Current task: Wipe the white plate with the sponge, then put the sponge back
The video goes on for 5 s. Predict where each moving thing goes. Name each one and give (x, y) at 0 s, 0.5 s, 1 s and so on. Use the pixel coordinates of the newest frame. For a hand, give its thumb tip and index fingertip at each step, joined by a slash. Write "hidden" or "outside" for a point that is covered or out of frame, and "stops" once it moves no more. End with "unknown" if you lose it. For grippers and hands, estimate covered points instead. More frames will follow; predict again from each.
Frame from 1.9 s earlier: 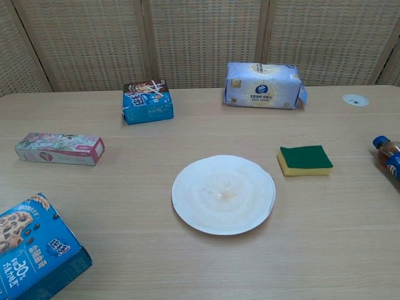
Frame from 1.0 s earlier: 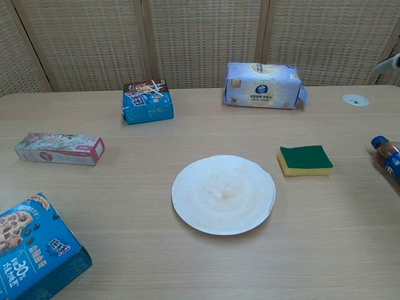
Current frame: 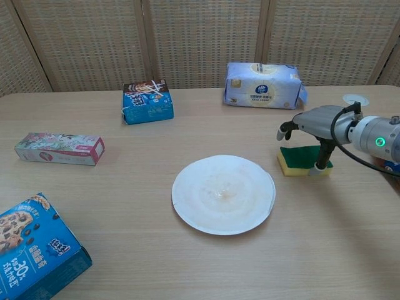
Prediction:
green and yellow sponge: (304, 161) (312, 164) (291, 144) (247, 137) (211, 171) (210, 190) (217, 191) (223, 191) (229, 180) (236, 187) (235, 187)
white plate: (223, 195) (223, 195) (223, 195) (223, 195) (223, 195) (223, 195) (224, 196) (228, 197) stops
five-fingered robot hand: (309, 174)/(279, 139) (313, 176)/(288, 149) (290, 158)/(266, 135) (248, 152)/(221, 132) (215, 183)/(186, 169) (216, 198)/(187, 189) (227, 198)/(196, 190) (233, 198)/(202, 190) (238, 187)/(207, 178) (245, 196)/(214, 186) (244, 195)/(213, 185)

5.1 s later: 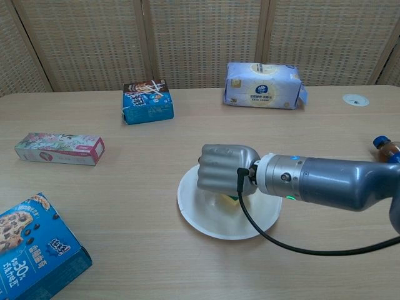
green and yellow sponge: (234, 186) (227, 158) (206, 191) (198, 187) (209, 197) (208, 191) (200, 173) (207, 190) (210, 186) (223, 187) (223, 193)
white plate: (229, 199) (229, 199) (229, 199) (229, 199) (235, 199) (238, 197) (238, 197) (242, 199) stops
five-fingered robot hand: (243, 194)/(212, 184) (227, 171)/(201, 155) (198, 199)/(185, 169) (191, 195)/(179, 167) (202, 205)/(191, 178) (199, 200)/(188, 173) (190, 181)/(184, 154) (197, 198)/(190, 172) (200, 192)/(193, 166) (213, 194)/(207, 167) (211, 200)/(208, 174)

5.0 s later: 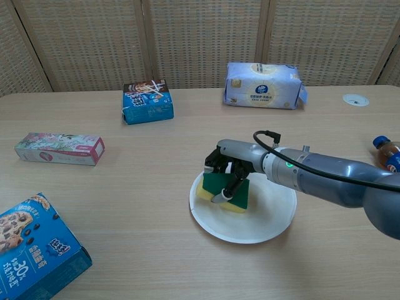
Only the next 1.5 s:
green and yellow sponge: (223, 193) (215, 164) (268, 142) (288, 146)
five-fingered robot hand: (211, 200)/(208, 174) (203, 172)/(199, 144) (259, 153)/(249, 130) (282, 146)/(261, 107)

